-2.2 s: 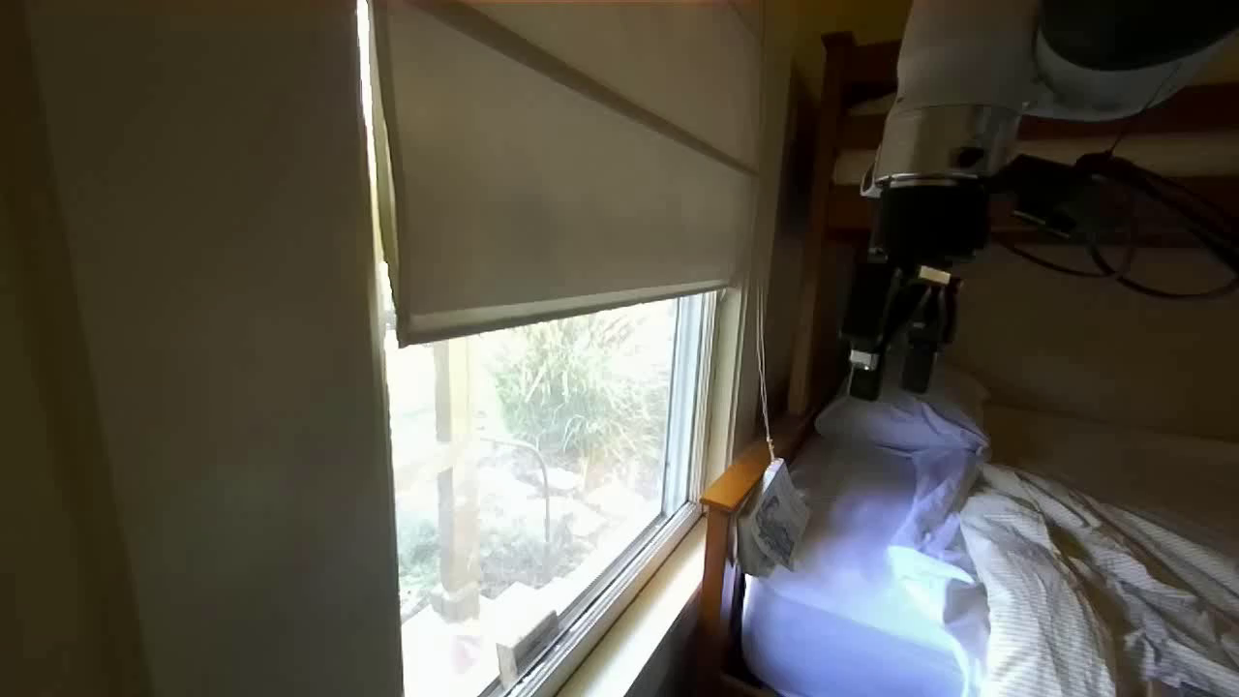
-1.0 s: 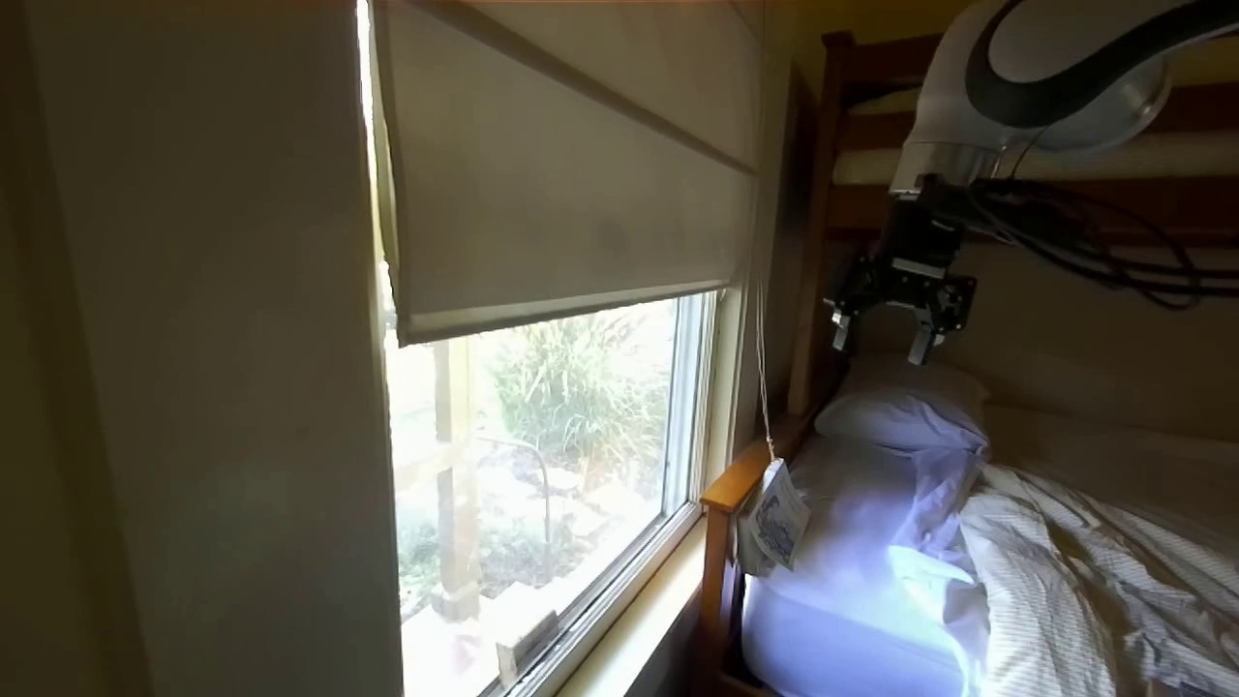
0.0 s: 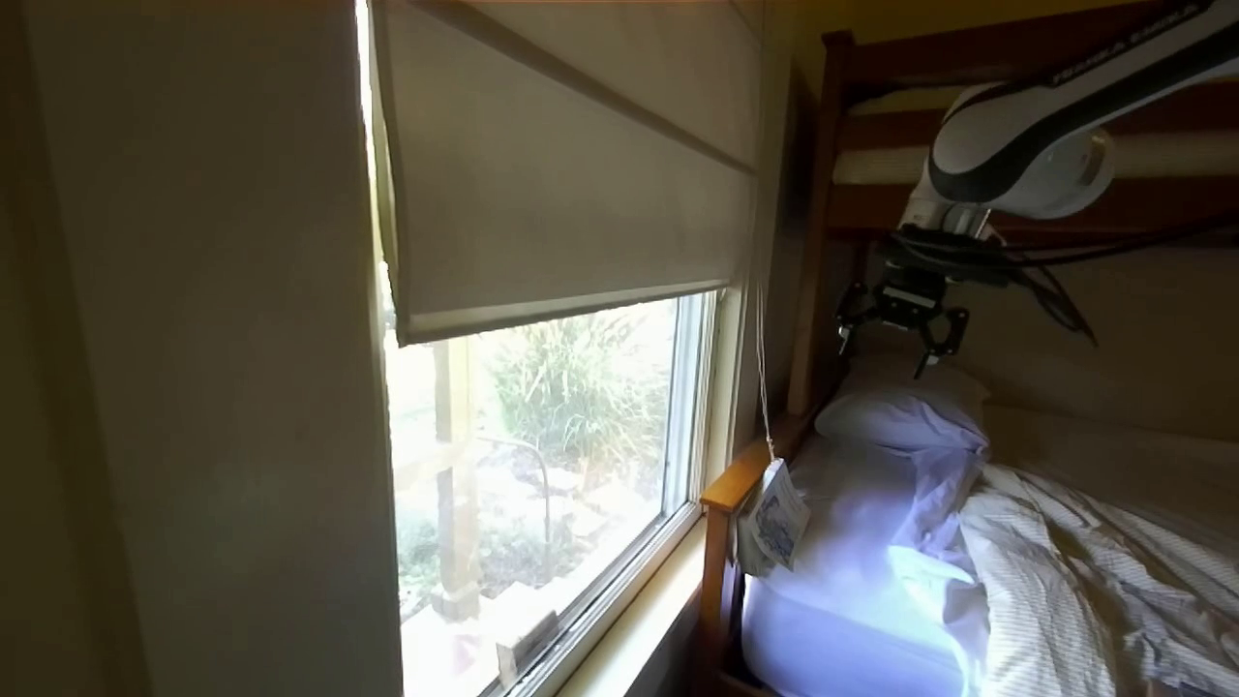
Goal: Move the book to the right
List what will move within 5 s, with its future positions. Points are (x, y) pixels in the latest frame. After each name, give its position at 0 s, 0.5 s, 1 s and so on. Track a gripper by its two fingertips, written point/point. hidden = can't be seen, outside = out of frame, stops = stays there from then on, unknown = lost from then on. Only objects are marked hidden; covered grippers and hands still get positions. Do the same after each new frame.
gripper: (913, 377)/(847, 356) (882, 393)/(828, 374) (880, 396)/(827, 377) (870, 422)/(821, 406) (868, 440)/(820, 427) (848, 453)/(800, 440) (804, 468)/(759, 455) (808, 461)/(764, 448) (817, 454)/(775, 440) (807, 456)/(765, 442) (803, 466)/(762, 453)

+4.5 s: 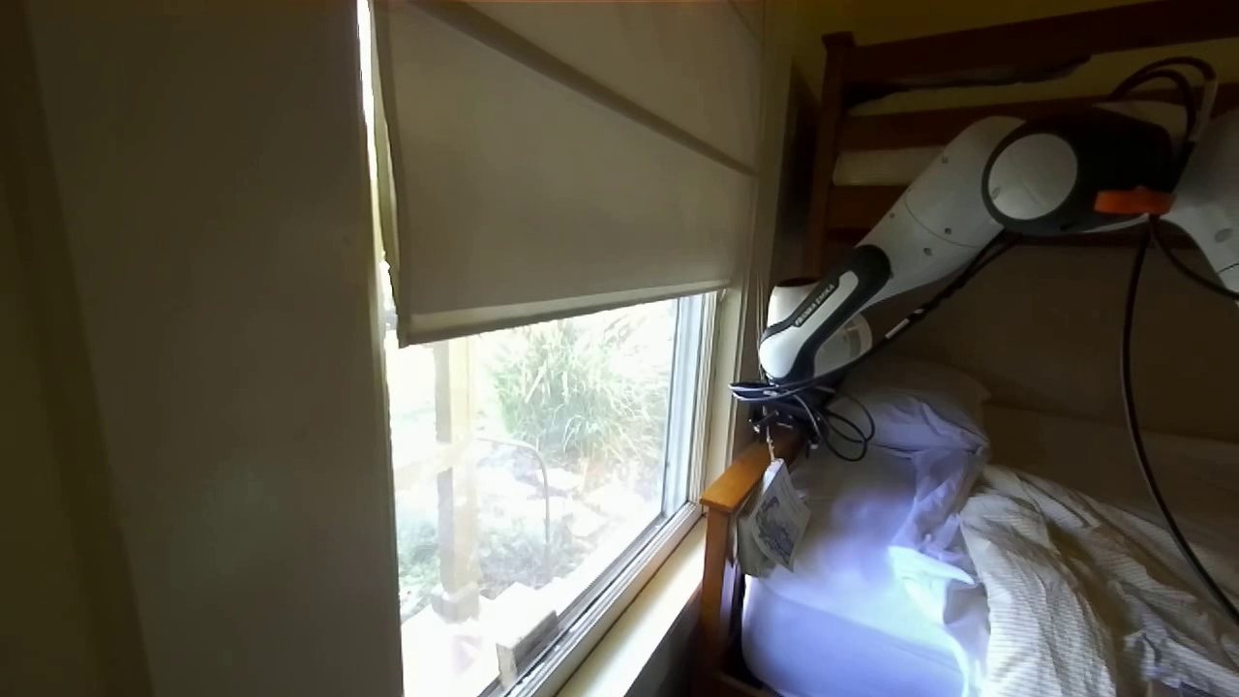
white illustrated book: (772, 517) (772, 517) (772, 518) (771, 519) (782, 508) (829, 465) (875, 451) (889, 449) (902, 448) (894, 467) (924, 496)
gripper: (807, 455)/(765, 442) (804, 465)/(763, 453) (791, 465)/(763, 457) (783, 464)/(773, 461) (796, 456)/(786, 453) (853, 411)/(843, 407) (895, 399)/(886, 394) (926, 394)/(917, 389) (919, 392)/(910, 387) (899, 417)/(890, 412) (931, 422)/(915, 410)

